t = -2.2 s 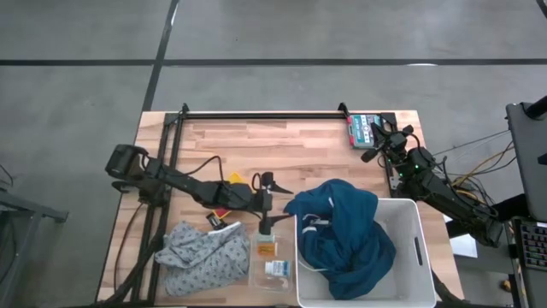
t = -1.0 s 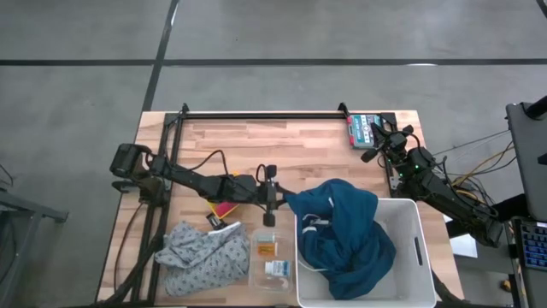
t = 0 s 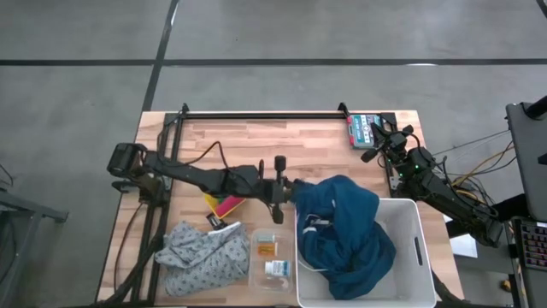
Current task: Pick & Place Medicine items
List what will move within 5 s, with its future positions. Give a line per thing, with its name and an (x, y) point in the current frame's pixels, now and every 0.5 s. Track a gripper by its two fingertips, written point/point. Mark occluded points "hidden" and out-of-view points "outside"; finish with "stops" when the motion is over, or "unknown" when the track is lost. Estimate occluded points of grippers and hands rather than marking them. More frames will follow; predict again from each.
teal hoodie: (343, 235) (341, 235) (341, 236) (340, 239) (340, 242) (340, 244) stops
robot's left gripper: (308, 191)/(308, 191) (322, 186)/(322, 186) (316, 201)/(316, 201) (344, 214)/(344, 214) (373, 235)/(373, 235) (363, 241)/(363, 242) (360, 240)/(354, 249) (366, 234)/(350, 255) (360, 220)/(347, 240) (337, 174)/(330, 197) (305, 162)/(302, 183)

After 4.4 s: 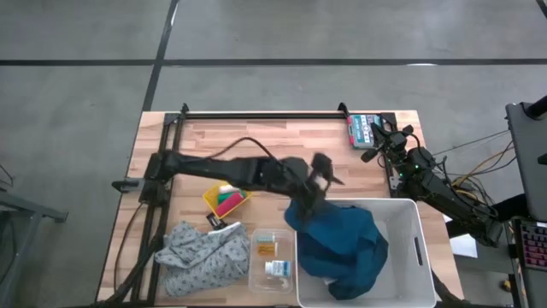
robot's left gripper: (344, 184)/(335, 206) (310, 162)/(306, 183) (289, 168)/(287, 190) (274, 186)/(276, 208) (278, 201)/(282, 223) (282, 212)/(284, 234) (284, 208)/(288, 230) (287, 202)/(291, 223) (288, 204)/(291, 221) (290, 216)/(291, 219) (291, 214)/(291, 214)

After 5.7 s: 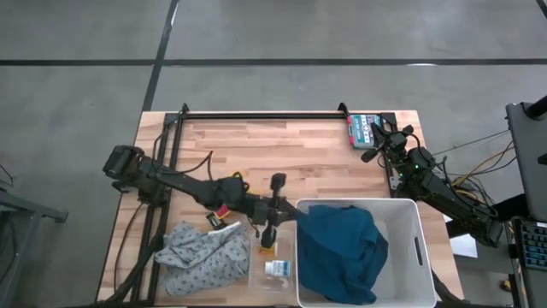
robot's left gripper: (306, 219)/(306, 219) (328, 242)/(328, 242) (332, 241)/(331, 243) (335, 233)/(328, 249) (327, 220)/(318, 241) (303, 187)/(301, 207) (295, 185)/(295, 204) (269, 180)/(273, 199) (249, 196)/(256, 216) (242, 211)/(246, 231) (233, 224)/(233, 245)

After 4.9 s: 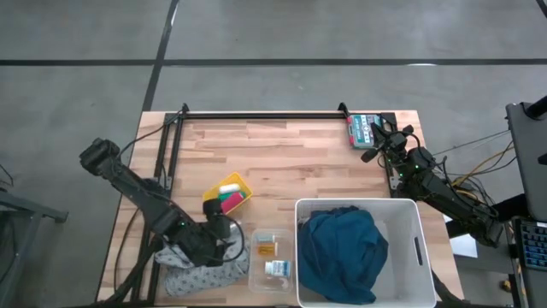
robot's left gripper: (234, 221)/(235, 241) (219, 239)/(216, 260) (206, 246)/(207, 266) (205, 246)/(207, 266) (205, 249)/(206, 269) (205, 253)/(205, 273) (205, 259)/(205, 279) (210, 262)/(210, 283) (207, 254)/(208, 274) (209, 256)/(211, 275) (208, 253)/(212, 270)

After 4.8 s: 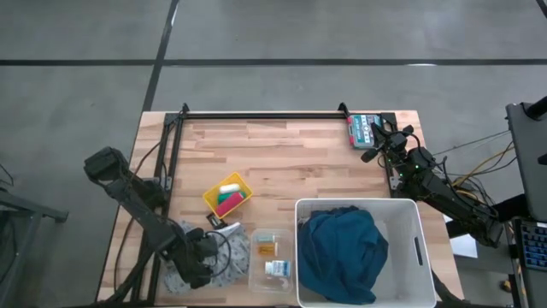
grey patterned garment: (206, 258) (206, 258) (206, 258) (206, 258) (206, 258) (207, 257) (209, 257) (213, 257) (216, 257) (219, 259) (224, 263)
robot's left gripper: (208, 254)/(211, 271) (208, 252)/(212, 269) (209, 254)/(211, 270) (210, 259)/(211, 268) (210, 260)/(211, 266) (211, 260)/(211, 266) (212, 261)/(213, 268) (215, 262)/(215, 270) (216, 255)/(216, 263) (219, 251)/(218, 258) (223, 259)/(221, 266)

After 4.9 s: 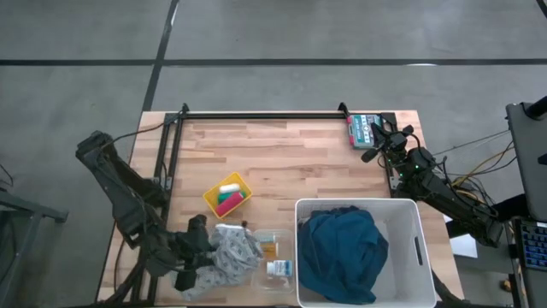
grey patterned garment: (221, 260) (231, 269) (238, 272) (243, 271) (252, 260) (258, 247) (264, 234) (275, 225) (291, 217) (306, 210) (332, 221)
robot's left gripper: (221, 255)/(220, 262) (225, 264)/(223, 271) (228, 270)/(225, 278) (230, 269)/(226, 277) (235, 257)/(230, 265) (239, 243)/(235, 250) (245, 222)/(241, 229) (253, 206)/(250, 212) (262, 200)/(259, 206) (289, 201)/(288, 208) (320, 213)/(320, 221)

